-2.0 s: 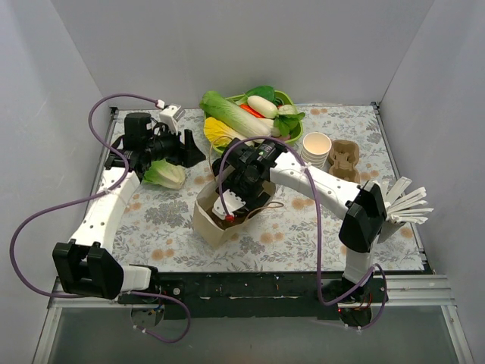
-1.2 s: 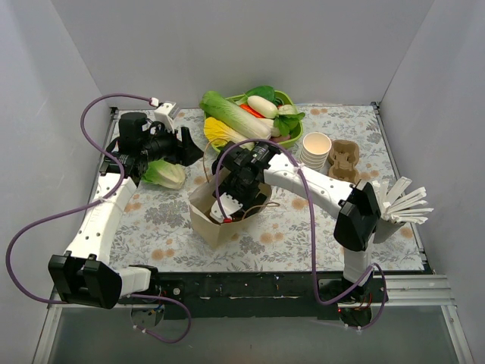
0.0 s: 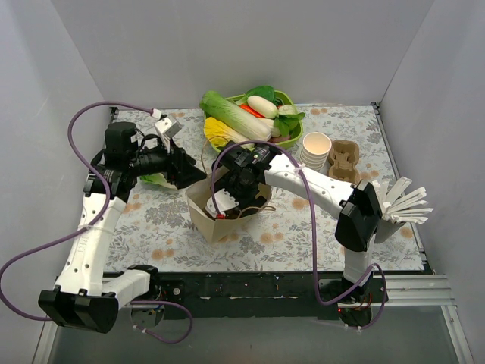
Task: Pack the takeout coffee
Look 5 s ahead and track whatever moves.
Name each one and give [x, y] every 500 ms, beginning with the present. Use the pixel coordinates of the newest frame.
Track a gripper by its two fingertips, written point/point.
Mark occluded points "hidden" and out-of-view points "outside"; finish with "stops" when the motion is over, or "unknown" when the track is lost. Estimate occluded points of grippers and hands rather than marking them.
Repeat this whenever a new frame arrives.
brown paper bag: [227, 204] [230, 204] [230, 204] [230, 203] [237, 207] [241, 208] [241, 204] [233, 201] stops
robot's left gripper: [196, 162]/[207, 174] [199, 171]/[208, 181] [202, 169]/[210, 179] [206, 171]/[211, 178] [212, 183]/[213, 184] [229, 208]/[229, 210] [230, 191]/[230, 193] [219, 153]/[229, 169] [216, 128]/[226, 141] stops
robot's right gripper: [250, 207]/[231, 189] [250, 208]/[233, 187] [248, 204]/[233, 180] [244, 192]/[234, 165] [257, 160]/[261, 131] [288, 129]/[305, 104] [292, 130]/[310, 102] [349, 166]/[367, 148] [375, 191]/[390, 181] [387, 183]/[398, 178] [381, 177]/[390, 172]

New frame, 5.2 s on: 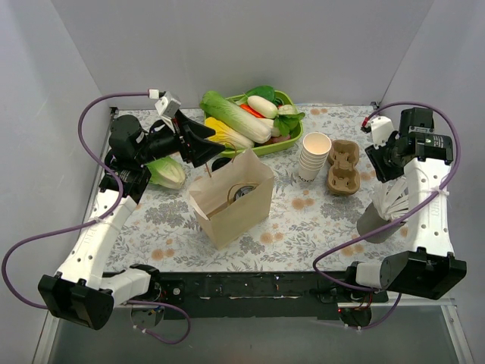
white wrapped straw: [387, 200] [386, 200] [388, 190] [383, 176] [361, 162] [338, 148] [329, 148] [324, 149] [322, 152] [319, 160] [317, 167]
white wrapped straw: [390, 201] [388, 200] [390, 191] [385, 177] [362, 163] [339, 149] [331, 147] [326, 147] [324, 150] [322, 157] [320, 163]
robot's left gripper: [215, 131]/[225, 145] [215, 132]/[225, 145] [216, 132]/[226, 146] [222, 130]/[230, 141] [226, 116]/[233, 129] [284, 103]/[283, 124] [324, 144]/[320, 162] [329, 143]/[328, 155] [329, 139]/[330, 149] [331, 144]/[331, 153] [335, 151]/[334, 154]
robot's right gripper: [379, 178]/[388, 173] [379, 182]/[384, 179] [391, 168]/[391, 168] [406, 140]/[406, 140] [407, 127]/[407, 127] [371, 122]/[371, 122] [353, 126]/[353, 126] [349, 132]/[349, 132] [348, 135]/[348, 135] stops

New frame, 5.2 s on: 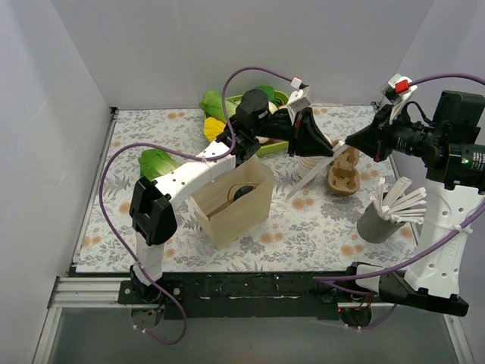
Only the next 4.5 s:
white wrapped straw: [316, 170] [309, 152] [279, 162] [242, 181] [224, 195] [233, 200] stops
white wrapped straw: [320, 165] [325, 161] [335, 154] [346, 145] [371, 149] [398, 178] [393, 202] [392, 206] [392, 206] hidden
robot's left gripper: [335, 151]/[334, 153] [327, 144]/[327, 146] [284, 103]/[285, 105] [244, 133]/[246, 135] [232, 144]/[246, 164] [236, 133]/[249, 154] [236, 128]/[248, 147] [230, 103]/[248, 126] [162, 72]/[196, 85] [132, 81]/[165, 85]
robot's right gripper: [347, 138]/[347, 138] [348, 143]/[348, 143] [352, 139]/[352, 139] [353, 135]/[353, 135] [395, 126]/[395, 126] [436, 156]/[436, 156] [408, 181]/[408, 181] [379, 154]/[410, 139] [350, 85]/[381, 76] [317, 72]/[347, 60]

